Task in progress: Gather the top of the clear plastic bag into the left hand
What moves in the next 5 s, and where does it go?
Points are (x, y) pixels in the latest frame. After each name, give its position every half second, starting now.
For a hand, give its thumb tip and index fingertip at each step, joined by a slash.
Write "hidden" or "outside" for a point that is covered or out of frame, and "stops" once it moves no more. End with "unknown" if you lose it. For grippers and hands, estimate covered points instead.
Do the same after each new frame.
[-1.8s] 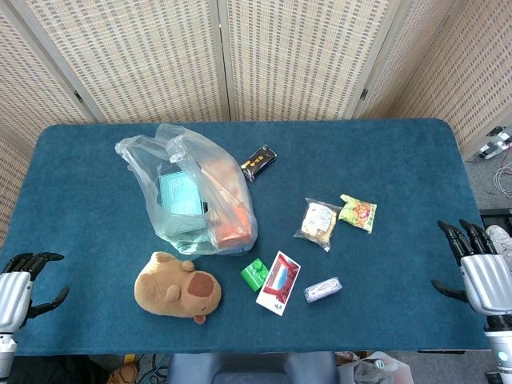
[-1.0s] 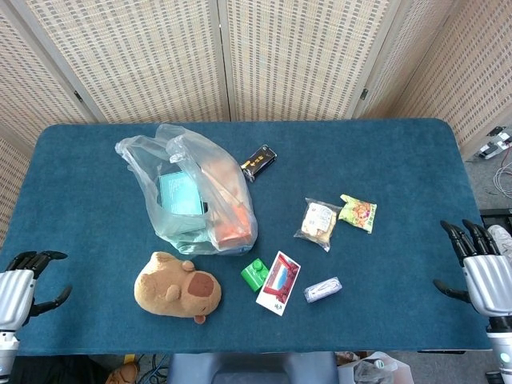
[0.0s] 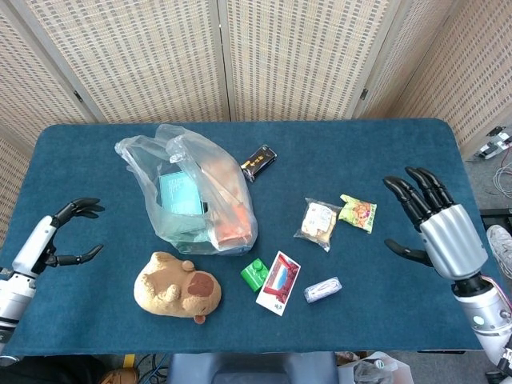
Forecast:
left robot hand: (102, 246)/(100, 200) (126, 219)/(129, 174) (138, 205)/(148, 169) (149, 192)/(166, 165) (160, 184)/(174, 163) (163, 181)/(175, 157) (155, 185)/(173, 160) (154, 190)/(174, 166) (154, 195)/(175, 170) (152, 196)/(172, 171) (150, 195)/(171, 170)
right robot hand: (385, 241)/(384, 179) (366, 237)/(357, 176) (356, 228)/(345, 167) (334, 216)/(319, 156) (286, 195)/(262, 136) (275, 183)/(249, 123) (249, 175)/(223, 116) (226, 169)/(192, 115) (200, 168)/(162, 120) (185, 165)/(156, 132) (185, 162)/(168, 145)

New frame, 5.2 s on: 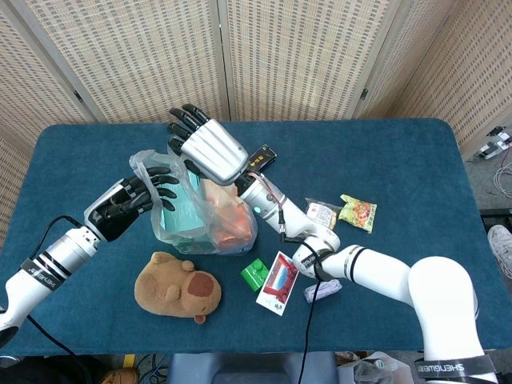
clear plastic bag with items: (200, 199) (201, 198) (201, 200) (200, 201) (199, 202) (199, 205) (198, 206) (195, 212) stops
left robot hand: (150, 195)/(170, 170) (151, 195)/(172, 170) (150, 195)/(171, 170) (148, 194)/(170, 170) (141, 185)/(170, 169) (133, 170)/(168, 164) (131, 164)/(169, 164) (140, 164)/(175, 164) (142, 164)/(175, 169) (144, 162)/(177, 172) (143, 159)/(180, 168)
right robot hand: (186, 162)/(174, 150) (198, 172)/(190, 157) (189, 165)/(183, 148) (188, 160)/(165, 114) (190, 158)/(166, 84) (186, 160)/(160, 82) (182, 160)/(154, 80) (174, 164)/(141, 85) (168, 171)/(133, 96) (169, 183)/(128, 113) (177, 187)/(133, 128)

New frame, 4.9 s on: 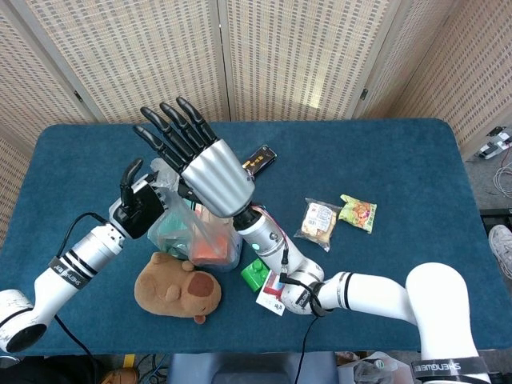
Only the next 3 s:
clear plastic bag with items: (195, 216) (196, 215) (198, 214) (198, 209) (176, 208) (165, 203) (167, 196)
left robot hand: (141, 159)/(179, 168) (150, 158)/(183, 166) (152, 154)/(188, 161) (136, 149)/(182, 137) (138, 160)/(158, 145) (134, 160)/(138, 143) (126, 148)/(128, 133)
right robot hand: (178, 187)/(134, 127) (176, 188)/(132, 130) (187, 187)/(147, 127) (209, 186)/(179, 128) (285, 203)/(265, 147) (348, 224)/(336, 169) (372, 241)/(365, 185)

